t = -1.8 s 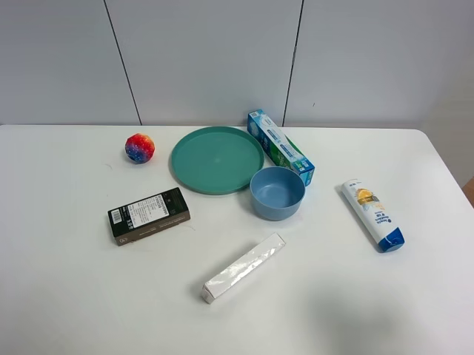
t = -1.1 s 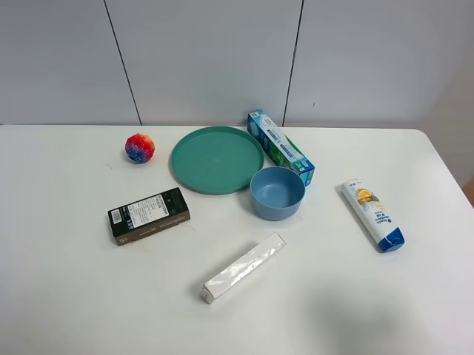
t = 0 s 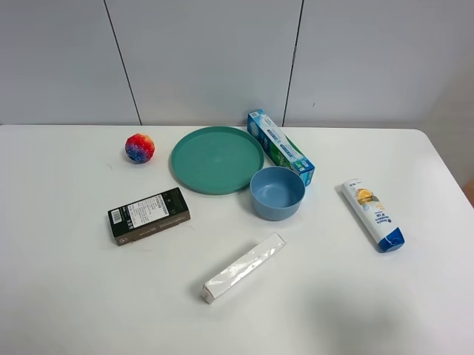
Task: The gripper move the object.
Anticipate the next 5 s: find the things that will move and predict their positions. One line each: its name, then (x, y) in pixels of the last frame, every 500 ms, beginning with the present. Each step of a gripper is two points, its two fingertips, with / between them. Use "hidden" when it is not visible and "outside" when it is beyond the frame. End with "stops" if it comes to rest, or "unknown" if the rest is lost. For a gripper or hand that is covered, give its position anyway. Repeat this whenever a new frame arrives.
black robot gripper: outside outside outside outside (430, 138)/(473, 139) (416, 170)/(473, 171) (394, 193)/(456, 194) (379, 211)/(430, 201) (369, 222)/(413, 209) (356, 226)/(396, 214) (350, 226)/(390, 214)

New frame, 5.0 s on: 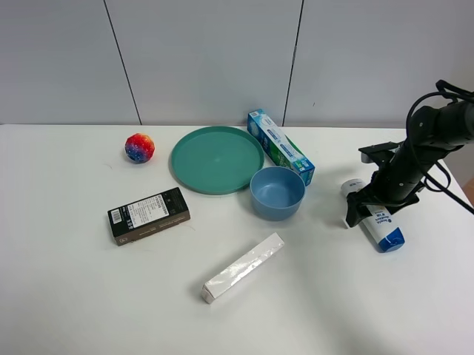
white shampoo bottle with blue cap: (373, 215) (368, 217) (368, 217) (358, 187) (348, 158) (328, 134) (268, 132) (230, 136) (221, 138) (221, 147) (220, 153)
black robot gripper: (350, 226)/(390, 214) (356, 224)/(387, 214) (356, 224)/(387, 214) (345, 195)/(377, 185) (335, 166)/(366, 155) (314, 143)/(346, 131) (256, 142)/(287, 130) (220, 145)/(249, 134) (213, 148)/(240, 137) (212, 156)/(239, 145) (207, 158)/(234, 146)

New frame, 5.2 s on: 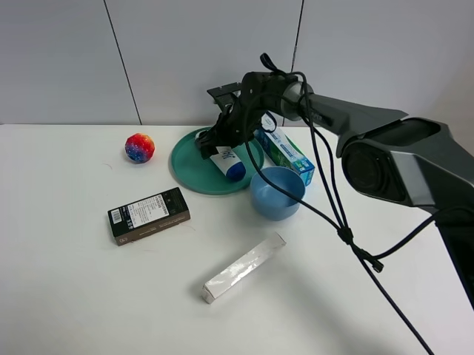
black robot gripper: (204, 158)/(231, 147) (199, 158)/(234, 145) (198, 147)/(238, 135) (210, 121)/(255, 106) (279, 126)/(334, 112) (348, 131)/(414, 118) (411, 155)/(473, 145) (449, 231)/(473, 229) (458, 277)/(473, 275) outside outside

